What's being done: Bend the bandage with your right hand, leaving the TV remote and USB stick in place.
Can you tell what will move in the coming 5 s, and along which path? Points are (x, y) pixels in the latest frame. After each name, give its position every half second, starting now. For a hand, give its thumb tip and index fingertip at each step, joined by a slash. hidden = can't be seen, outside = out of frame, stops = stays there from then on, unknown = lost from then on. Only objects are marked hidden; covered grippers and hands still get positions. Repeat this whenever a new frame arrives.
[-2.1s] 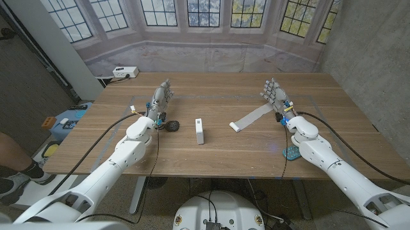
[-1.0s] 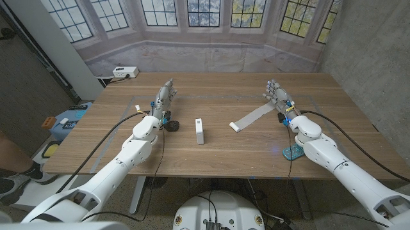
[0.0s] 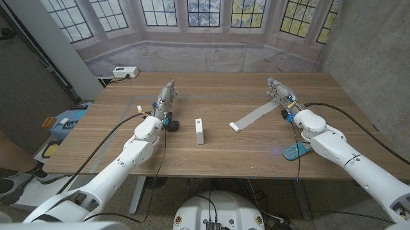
right robot hand: (272, 86)/(270, 78) (272, 87)/(268, 79) (272, 86)/(268, 79) (270, 84)/(270, 79) (270, 85)/(271, 79) (270, 86)/(271, 79) (272, 87)/(273, 81) (274, 87)/(274, 84) (275, 89)/(275, 86) (276, 91)/(277, 88) (277, 94)/(278, 91)

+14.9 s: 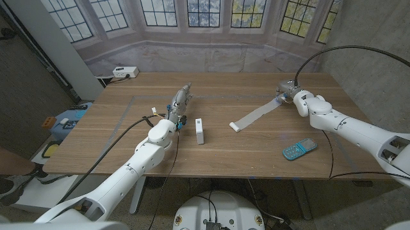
left robot hand: (186, 91)/(190, 82) (185, 91)/(189, 83) (183, 92)/(187, 84) (182, 93)/(185, 84) (181, 93)/(184, 85) (179, 93)/(183, 86) (177, 93)/(181, 86) (176, 94)/(181, 86) stops
right robot hand: (277, 98)/(277, 95) (276, 98)/(276, 95) (274, 97)/(275, 94) (273, 96)/(274, 94) (272, 96)/(273, 93) (270, 96)/(272, 93) (269, 96)/(270, 93) (268, 97)/(270, 94) (267, 98)/(269, 95) (266, 99)/(267, 96) (264, 99)/(265, 96)

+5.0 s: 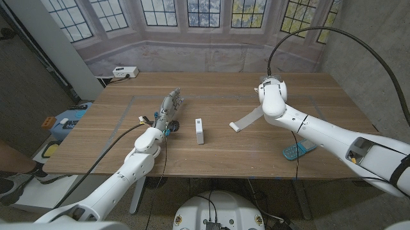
white gauze bandage: (252, 114) (251, 114) (250, 115) (250, 115) (249, 116) (249, 117) (249, 117) (248, 118) (247, 119) stops
right robot hand: (264, 99)/(265, 96) (262, 100)/(263, 97) (259, 101)/(261, 98) (258, 102)/(259, 100) (256, 104)/(257, 101) (254, 106)/(255, 103) (253, 108)/(253, 105) (251, 110)/(250, 108) (247, 112)/(247, 109) (245, 111)/(243, 108) (242, 111)/(241, 108)

